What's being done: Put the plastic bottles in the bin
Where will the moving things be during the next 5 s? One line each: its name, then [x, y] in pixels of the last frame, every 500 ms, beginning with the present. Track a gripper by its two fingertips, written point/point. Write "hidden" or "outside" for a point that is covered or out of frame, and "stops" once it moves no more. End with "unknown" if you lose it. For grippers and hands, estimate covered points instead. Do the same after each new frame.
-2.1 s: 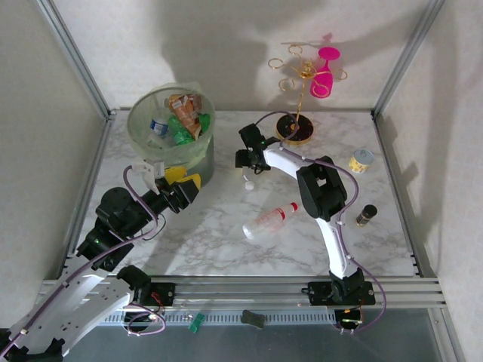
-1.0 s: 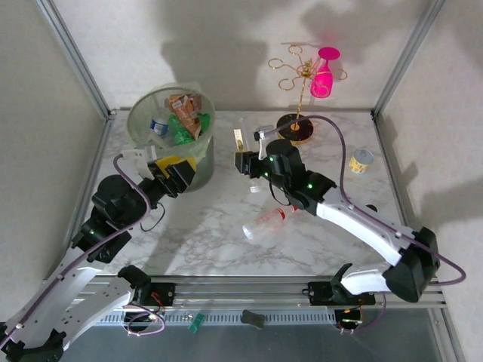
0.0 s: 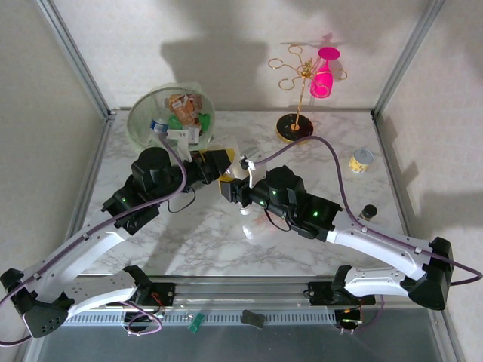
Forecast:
clear bottle with white cap: [235, 173] [203, 149] [171, 125] [154, 116] [157, 125] [159, 123] stops
clear bottle with red cap: [268, 222] [268, 222] [268, 222] [268, 222] [268, 222] [268, 222] [268, 222] [268, 222] [270, 224] [272, 209] [265, 203]
robot's left gripper: [223, 151]/[233, 151] [213, 144]/[223, 143] [145, 100]/[153, 91] [126, 107]/[131, 96] [130, 121]/[141, 102] [124, 110]/[135, 99] [153, 121]/[161, 114] [146, 117]/[156, 109] [160, 138]/[169, 132] [180, 167]/[193, 161] [203, 177]/[219, 176]
robot's right gripper: [220, 179]/[233, 171] [215, 180]/[241, 164] [232, 168]/[259, 155] [240, 173]/[267, 161] [240, 175]/[269, 164] [246, 175]/[276, 171] [274, 188]/[295, 197] [268, 207]/[289, 222] [267, 212]/[282, 225] [268, 206]/[278, 214] [258, 178]/[267, 178]

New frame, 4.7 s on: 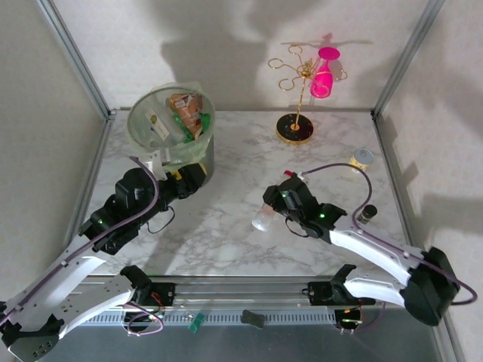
clear bottle with red cap: [273, 202] [260, 203] [247, 205] [228, 198] [189, 157] [168, 130] [172, 125] [176, 120] [181, 119] [185, 120] [186, 120]
robot's left gripper: [188, 171]/[203, 166] [217, 175]/[230, 176] [225, 170]/[235, 173] [232, 172]/[235, 174] [209, 145]/[213, 146] [116, 95]/[120, 90] [138, 97]/[141, 92] [146, 96]/[151, 91] [139, 92]/[149, 84] [168, 106]/[175, 102] [166, 106]/[174, 102]
robot's right gripper: [268, 193]/[278, 199] [242, 189]/[251, 184] [226, 205]/[233, 196] [223, 208]/[236, 192] [232, 198]/[251, 181] [250, 190]/[272, 176] [250, 194]/[273, 181] [241, 196]/[265, 183] stops

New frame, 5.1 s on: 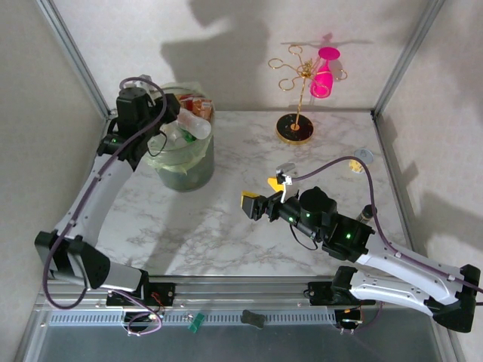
clear bottle with red cap: [186, 120] [180, 109] [178, 109] [175, 109] [177, 115] [176, 112] [175, 110] [175, 110] [176, 108] [178, 106] [179, 103]
robot's left gripper: [166, 103]/[175, 99] [214, 117]/[219, 116] [210, 118]/[218, 117] [185, 91]/[190, 89] [187, 105]/[192, 103] [179, 103]/[189, 100] [160, 121]/[186, 124] [139, 155]/[170, 157] [139, 187]/[168, 184] [124, 194]/[151, 185] [136, 182]/[162, 176]
robot's right gripper: [243, 193]/[267, 181] [253, 185]/[279, 176] [256, 185]/[282, 176] [254, 185]/[281, 176] [255, 186]/[281, 177] [253, 185]/[280, 175] [272, 168]/[303, 155] [287, 174]/[320, 162] [293, 181]/[325, 174] [318, 177]/[347, 179] [333, 177]/[359, 183]

